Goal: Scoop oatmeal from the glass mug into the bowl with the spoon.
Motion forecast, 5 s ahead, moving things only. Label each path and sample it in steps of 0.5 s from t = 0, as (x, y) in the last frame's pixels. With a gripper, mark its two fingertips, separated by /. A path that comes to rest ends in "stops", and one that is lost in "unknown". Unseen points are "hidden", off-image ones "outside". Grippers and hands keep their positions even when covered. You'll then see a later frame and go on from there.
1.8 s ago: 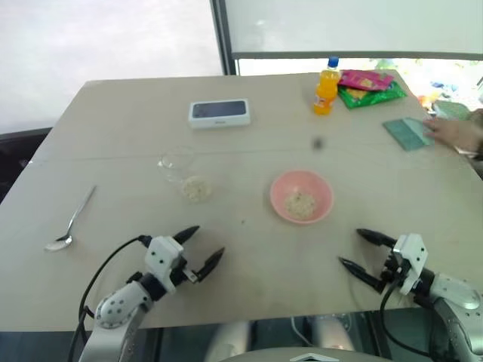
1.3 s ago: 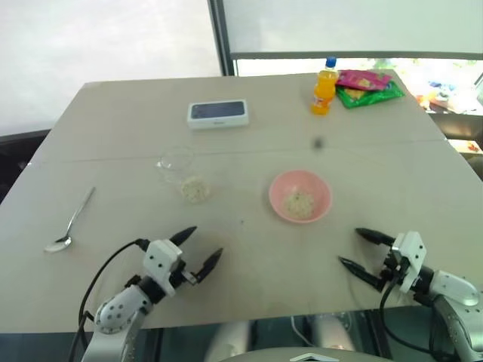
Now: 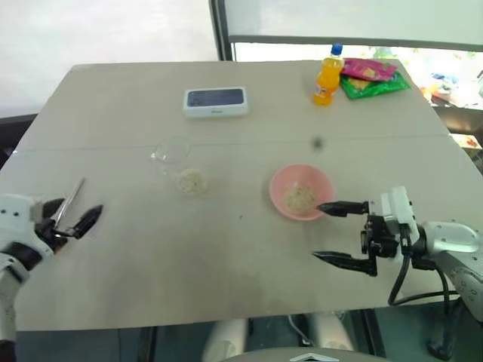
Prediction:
metal spoon: (59, 217) (58, 217) (60, 225) (36, 122) (144, 58) (233, 78) (248, 86) (251, 87) (295, 100) (308, 106) (314, 110)
glass mug: (180, 166) (178, 166) (168, 171) (173, 166) (170, 164) (166, 167) (165, 168) (165, 167) (159, 169) (166, 165) (169, 164)
left gripper: (65, 198)/(103, 205) (45, 219)/(85, 219) (62, 226)/(64, 228) (38, 128)/(42, 129) (141, 67)/(145, 71) (226, 86)/(229, 91) (242, 94)/(245, 98) (238, 76)/(251, 95) (85, 76)/(111, 84) (94, 151)/(117, 156) (123, 158)/(143, 164)
right gripper: (316, 207)/(312, 253) (317, 207)/(309, 250) (313, 207)/(304, 247) (316, 185)/(305, 224) (324, 97)/(299, 120) (274, 27)/(257, 30) (265, 28)/(256, 28) (269, 39)/(264, 41) (323, 59)/(319, 61) (335, 69)/(332, 72) (343, 73)/(339, 77)

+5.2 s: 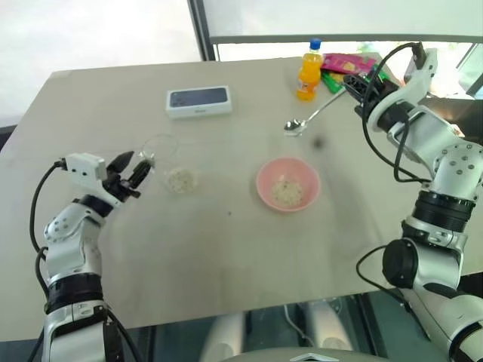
metal spoon: (317, 112) (320, 115) (307, 123) (277, 138) (252, 150) (264, 134) (276, 124) (279, 124) (279, 134) (299, 137) (317, 156)
glass mug: (170, 164) (172, 163) (188, 160) (220, 156) (242, 152) (243, 153) (248, 153) (248, 158) (251, 161) stops
left gripper: (134, 151)/(153, 158) (148, 146)/(160, 151) (171, 142)/(176, 145) (209, 135)/(213, 139) (234, 128)/(237, 133) (233, 128)/(237, 132) (237, 131)/(240, 135) (232, 138)/(236, 142) (235, 141)/(239, 145) stops
right gripper: (346, 75)/(343, 78) (349, 80)/(345, 83) (329, 89)/(325, 92) (286, 107)/(282, 111) (252, 118)/(247, 122) (278, 100)/(273, 102) (303, 88)/(299, 90) (312, 92)/(308, 95) (313, 106)/(309, 108) (334, 111)/(330, 114) (342, 126)/(339, 129)

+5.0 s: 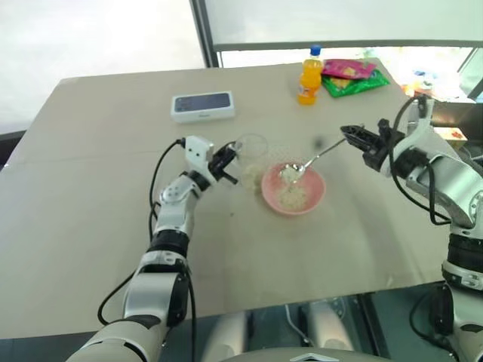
metal spoon: (317, 156) (313, 159) (311, 153) (281, 88) (269, 134) (261, 163) stops
left gripper: (235, 142)/(239, 146) (236, 142)/(240, 146) (236, 142)/(240, 146) (239, 143)/(242, 147) (237, 143)/(241, 147) (237, 145)/(242, 149) (237, 150)/(251, 158) (234, 147)/(246, 157) (229, 150)/(242, 158) (204, 177)/(217, 185) (186, 199)/(205, 210)
right gripper: (344, 126)/(340, 129) (316, 126)/(312, 130) (306, 124)/(301, 130) (300, 42)/(295, 45) (274, 92)/(269, 94) (282, 83)/(272, 85) (282, 84)/(272, 86) (286, 91)/(275, 94) (288, 96)/(275, 98) (337, 143)/(325, 149) (362, 186)/(350, 195)

